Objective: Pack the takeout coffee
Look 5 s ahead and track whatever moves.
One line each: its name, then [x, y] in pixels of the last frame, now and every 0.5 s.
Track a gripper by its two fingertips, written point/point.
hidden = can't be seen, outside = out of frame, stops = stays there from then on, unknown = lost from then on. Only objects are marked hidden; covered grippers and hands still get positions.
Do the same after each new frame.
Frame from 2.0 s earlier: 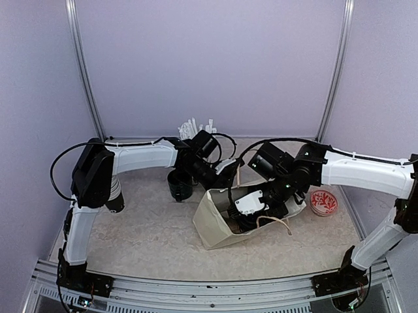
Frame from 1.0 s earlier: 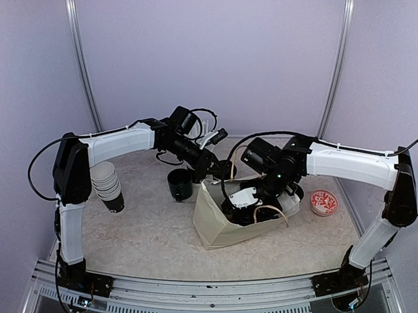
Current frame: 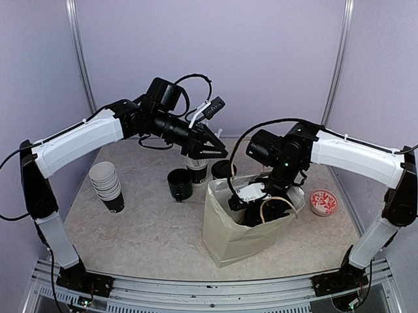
cream paper bag: [248, 218] [249, 216] [256, 204] [265, 201] [256, 193] [245, 194] [242, 183] [246, 186] [253, 192] [252, 207] [250, 217]
black lidded coffee cup: [260, 218] [260, 217] [272, 207] [277, 206] [264, 198] [255, 188] hidden hidden [263, 196] [262, 216] [262, 234]
brown cardboard cup carrier: hidden hidden [261, 214] [262, 214] [255, 203] hidden hidden hidden [251, 199] [251, 213] [252, 226]
robot's left gripper: [224, 149]/[226, 155] [238, 160]/[240, 162] [240, 155]/[240, 155] [241, 148]/[241, 148] [231, 142]/[231, 142] [228, 136]/[228, 136] [232, 130]/[235, 132] [232, 125]/[236, 129] [263, 161]/[264, 162] [264, 169]/[265, 170] [263, 171]/[264, 171]
robot's right gripper: [266, 231]/[254, 205] [265, 228]/[254, 205] [266, 218]/[253, 189] [264, 213]/[250, 182] [252, 205]/[236, 173] [259, 183]/[245, 147] [286, 127]/[292, 107] [281, 147]/[288, 131] [294, 135]/[302, 123] [296, 139]/[303, 127] [296, 143]/[302, 131]

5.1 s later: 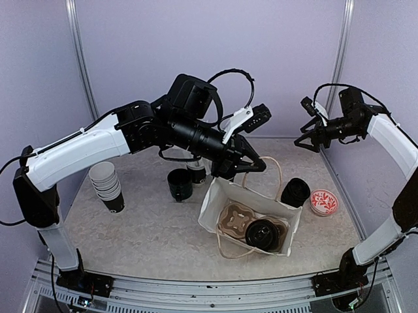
cream paper bag: [250, 217] [258, 204] [259, 198] [259, 197] [259, 200] stops
robot's left gripper: [264, 167]/[264, 167] [261, 146]/[262, 147] [251, 139]/[251, 139] [248, 138]/[248, 138] [247, 150]/[247, 151] [243, 169]/[251, 175] [247, 144]/[253, 145] [244, 131]/[245, 125] [233, 132]/[224, 119] [231, 119]/[220, 106] [195, 77]/[204, 73]
robot's right gripper: [296, 143]/[302, 131] [296, 143]/[302, 132] [294, 141]/[299, 130] [294, 142]/[299, 131] [293, 145]/[298, 135] [293, 150]/[297, 140] [292, 151]/[297, 141] [293, 150]/[297, 139] [292, 149]/[296, 139] [292, 149]/[296, 139] [291, 139]/[294, 126]

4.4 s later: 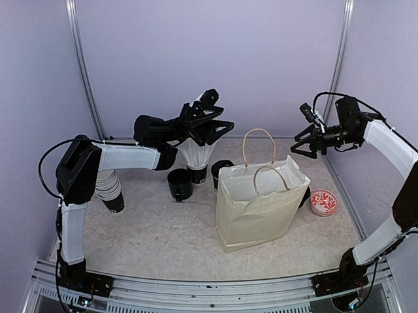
robot's left gripper: [232, 126]/[222, 112] [214, 64]/[217, 58] [139, 155]/[152, 156] [132, 161]/[143, 163] [195, 155]/[207, 159] [213, 163]/[227, 170] [216, 162]/[231, 169] [218, 160]/[233, 167] [219, 162]/[235, 170] [214, 159]/[233, 169] [214, 162]/[233, 172]
robot's right gripper: [292, 149]/[296, 139] [292, 141]/[296, 130] [285, 145]/[287, 130] [279, 148]/[279, 133] [279, 145]/[280, 129] [280, 144]/[281, 129] [280, 144]/[282, 130] [280, 145]/[281, 131] stops

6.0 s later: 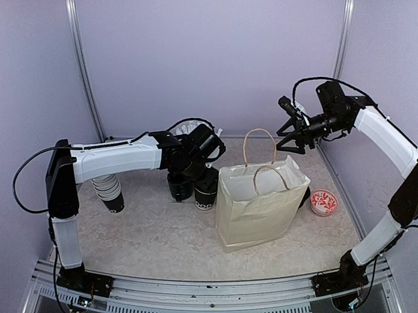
black lidded coffee cup: [206, 193] [192, 209] [183, 218] [183, 218] [183, 218] [183, 218] [183, 218] [183, 218] [184, 218] [176, 199] [183, 141]
robot's left gripper: [200, 175]/[217, 186] [182, 193]/[199, 205] [173, 199]/[192, 215] [173, 199]/[192, 214] [174, 201]/[191, 214] [174, 200]/[192, 214] [173, 202]/[192, 215] [173, 203]/[192, 216] [175, 204]/[192, 217] [166, 186]/[185, 197] [160, 126]/[184, 132]
robot's right gripper: [277, 148]/[278, 135] [277, 147]/[278, 134] [276, 146]/[277, 133] [276, 149]/[277, 136] [277, 150]/[278, 136] [277, 150]/[278, 136] [277, 150]/[278, 136] [278, 149]/[279, 135] [280, 148]/[281, 133] [286, 143]/[283, 125] [275, 159]/[270, 142]

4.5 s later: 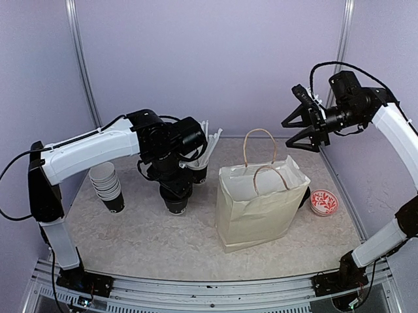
cream paper bag: [259, 202] [259, 202] [259, 202] [254, 198] [252, 195] [255, 193] [257, 197] [257, 208] [255, 216] [253, 220] [250, 220]
black lidded coffee cup: hidden hidden hidden hidden [259, 203] [264, 203] [265, 207] [265, 218] [263, 226] stops
black lidded coffee cup: [176, 198] [183, 136] [206, 123] [228, 141] [238, 161] [239, 177] hidden hidden hidden hidden hidden
robot's left gripper: [166, 183]/[185, 194] [159, 123]/[183, 129] [175, 110]/[198, 115] [199, 123]/[221, 132] [216, 143]/[238, 155] [226, 165]/[246, 183] [231, 180]/[247, 202] [227, 195]/[238, 220] [233, 200]/[235, 227] [235, 201]/[232, 228] [233, 201]/[229, 226]
robot's right gripper: [287, 145]/[282, 126] [273, 159]/[269, 142] [261, 165]/[260, 161] [260, 158]/[260, 158] [261, 154]/[261, 153] [262, 156]/[262, 155] [261, 157]/[260, 154] [275, 143]/[270, 131] [276, 143]/[273, 135] [265, 160]/[263, 156] [256, 168]/[256, 164]

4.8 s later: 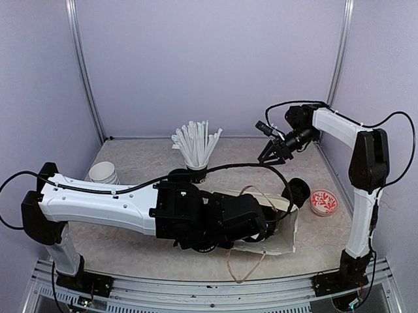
cream paper bag: [251, 220] [250, 220] [247, 220] [246, 220] [247, 219] [246, 224] [247, 230] [251, 229] [254, 228] [254, 235] [255, 243]
black lidded coffee cup: [261, 227] [262, 226] [261, 225] [261, 224] [261, 226] [261, 234] [261, 239] [263, 239] [264, 239] hidden hidden
brown cardboard cup carrier: hidden hidden [249, 219] [249, 219] [249, 221] [249, 231] hidden hidden hidden hidden hidden
robot's left gripper: [232, 202]/[228, 228] [237, 201]/[232, 227] [234, 204]/[228, 227] [234, 200]/[229, 223] [234, 201]/[229, 224] [230, 218]/[227, 242] [230, 223]/[231, 247] [233, 221]/[235, 245] [238, 219]/[240, 242] [231, 232]/[238, 254] [230, 240]/[238, 262]
robot's right gripper: [260, 165]/[259, 161] [246, 181]/[247, 177] [242, 188]/[242, 185] [240, 193]/[240, 189] [239, 197]/[239, 194] [235, 220]/[234, 217] [239, 207]/[239, 203] [254, 182]/[253, 176] [260, 186]/[257, 179] stops

